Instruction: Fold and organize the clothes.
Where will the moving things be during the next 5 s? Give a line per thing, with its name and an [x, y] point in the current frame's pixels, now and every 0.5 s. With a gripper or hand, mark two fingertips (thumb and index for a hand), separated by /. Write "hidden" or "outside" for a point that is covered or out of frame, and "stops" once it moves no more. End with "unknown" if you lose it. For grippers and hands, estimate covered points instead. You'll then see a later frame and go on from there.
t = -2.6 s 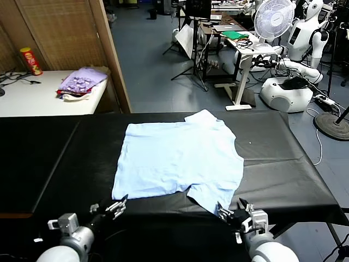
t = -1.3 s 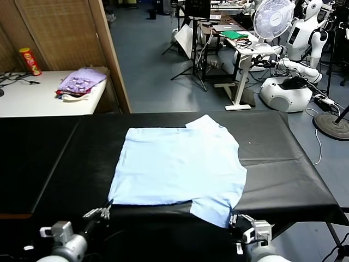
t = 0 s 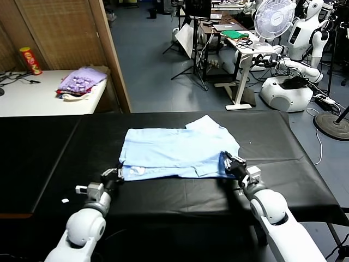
light blue T-shirt: [181, 151] [181, 151] [181, 154] [175, 163] [172, 169] [171, 169] [171, 169] [171, 169] [169, 168] [167, 169] [168, 172]
robot's left gripper: [119, 163]/[128, 164] [112, 174]/[131, 176] [116, 178]/[118, 178] [103, 189]/[106, 189] [87, 183]/[109, 186] [103, 148]/[121, 148] [110, 144]/[125, 143] [120, 144]/[122, 143] [115, 139]/[116, 139] [108, 155]/[110, 155] [108, 174]/[111, 174]
robot's right gripper: [234, 156]/[221, 160] [246, 171]/[232, 174] [241, 180]/[239, 180] [235, 192]/[231, 193] [248, 158]/[227, 162] [228, 128]/[211, 131] [216, 130]/[202, 133] [207, 132]/[206, 132] [213, 132]/[212, 133] [221, 149]/[219, 149] [220, 158]/[217, 159]

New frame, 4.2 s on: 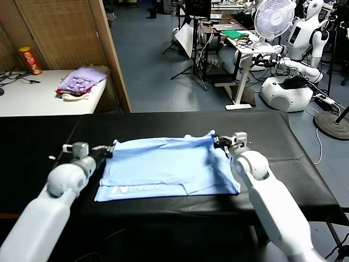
light blue T-shirt: [167, 167] [168, 170] [168, 174] [169, 176] [167, 174] [164, 171] [164, 171] [165, 171] [155, 171] [145, 170] [134, 170]
human hand: outside outside outside outside [344, 122]/[347, 125] [344, 112]/[347, 115] outside outside outside outside outside
robot's left gripper: [114, 145]/[115, 145] [106, 161]/[108, 162] [103, 172]/[114, 175] [107, 164]/[125, 165] [110, 162]/[112, 162] [101, 156]/[114, 156] [93, 169]/[112, 166] [106, 179]/[112, 177] [83, 173]/[86, 173] [79, 163]/[82, 164] [138, 161]/[140, 161]
robot's right gripper: [217, 140]/[216, 140] [221, 155]/[219, 156] [227, 149]/[216, 152] [231, 149]/[214, 152] [220, 148]/[219, 149] [224, 146]/[214, 148] [229, 144]/[210, 147] [227, 143]/[208, 146] [229, 141]/[209, 144] [228, 146]/[208, 149] [228, 150]/[209, 152]

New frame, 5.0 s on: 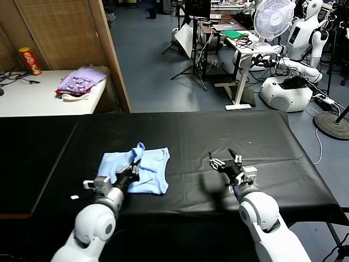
light blue T-shirt: [134, 170] [135, 171] [135, 171] [135, 171] [135, 171] [126, 170] [80, 161] [109, 165] [139, 171] [145, 169] [150, 167]
robot's left gripper: [138, 161]/[140, 161] [149, 164]/[162, 163] [112, 163]/[130, 161] [95, 166]/[112, 160] [102, 171]/[111, 163] [98, 162]/[100, 162] [57, 144]/[59, 144] [122, 160]/[124, 160] [160, 157]/[174, 162] [143, 153]/[163, 159] [126, 158]/[146, 162]
robot's right gripper: [228, 150]/[209, 152] [220, 149]/[201, 153] [182, 148]/[164, 157] [174, 154]/[157, 164] [177, 144]/[159, 151] [200, 144]/[180, 150] [215, 151]/[195, 155] [213, 155]/[193, 160] [188, 163]/[170, 169] [179, 167]/[168, 167] [180, 150]/[176, 152]

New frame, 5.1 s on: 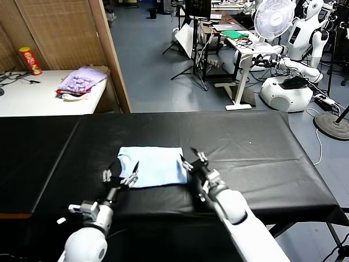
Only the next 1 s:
robot's left gripper: [121, 161]/[141, 163] [104, 176]/[125, 177] [88, 206]/[111, 205]
robot's right gripper: [186, 148]/[178, 153] [224, 165]/[203, 171] [236, 198]/[212, 203]

